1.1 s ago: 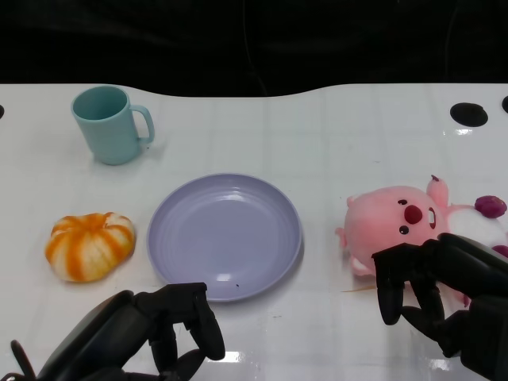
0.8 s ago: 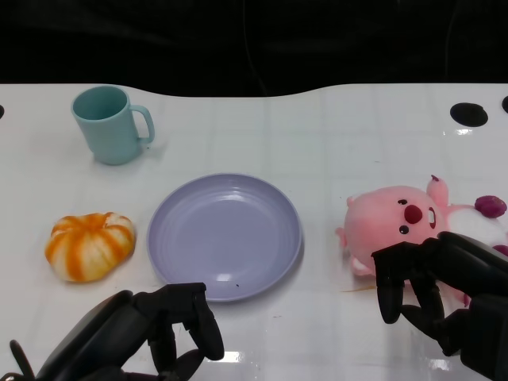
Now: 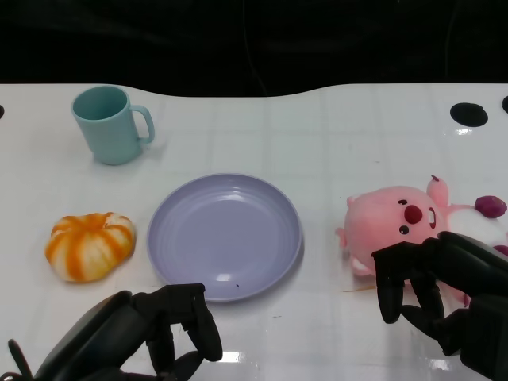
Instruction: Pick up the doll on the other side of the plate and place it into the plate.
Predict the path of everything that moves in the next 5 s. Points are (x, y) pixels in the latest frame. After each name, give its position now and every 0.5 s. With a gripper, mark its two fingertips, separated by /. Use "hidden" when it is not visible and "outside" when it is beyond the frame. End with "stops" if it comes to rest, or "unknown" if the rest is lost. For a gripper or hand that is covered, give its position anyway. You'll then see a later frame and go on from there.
pink plush doll: (432, 237) (432, 237) (432, 237) (432, 237) (432, 237) (428, 234) (419, 229) (412, 229) (400, 216) (362, 194) (297, 180)
left gripper: (199, 353)/(215, 358) (199, 353)/(215, 358) (198, 353)/(214, 358) (201, 356)/(217, 360) (204, 357)/(220, 362) (207, 358)/(223, 363) (209, 358)/(225, 363) (209, 359)/(225, 364) (206, 357)/(221, 362) (209, 360)/(225, 365) (217, 362)/(234, 369)
right gripper: (402, 308)/(391, 320) (394, 294)/(364, 289) (391, 282)/(348, 208) (414, 268)/(376, 169) (412, 259)/(378, 179) (399, 244)/(374, 180) (384, 235)/(366, 179) (372, 236)/(358, 190) (363, 230)/(356, 175) (329, 212)/(319, 152) (268, 200)/(251, 138)

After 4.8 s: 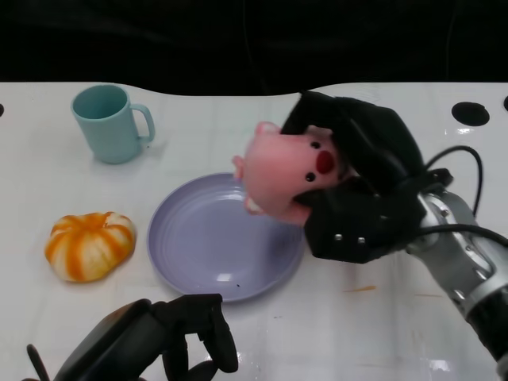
pink plush doll: (327, 180) (251, 179) (235, 198) (230, 212) (237, 216) stops
left gripper: (214, 363)/(230, 369) (221, 362)/(239, 370) (223, 361)/(241, 369) (225, 361)/(242, 368) (225, 359)/(242, 366) (221, 358)/(238, 365) (218, 355)/(234, 362) (213, 353)/(229, 359) (209, 352)/(225, 358) (204, 358)/(220, 364) (202, 360)/(217, 366)
right gripper: (294, 199)/(283, 137) (229, 200)/(205, 140) (217, 218)/(182, 151) (208, 226)/(167, 148) (220, 221)/(174, 129) (281, 248)/(229, 150) (339, 269)/(292, 190) (380, 292)/(345, 270) (403, 307)/(390, 324) (403, 313)/(391, 323) (399, 314)/(388, 326)

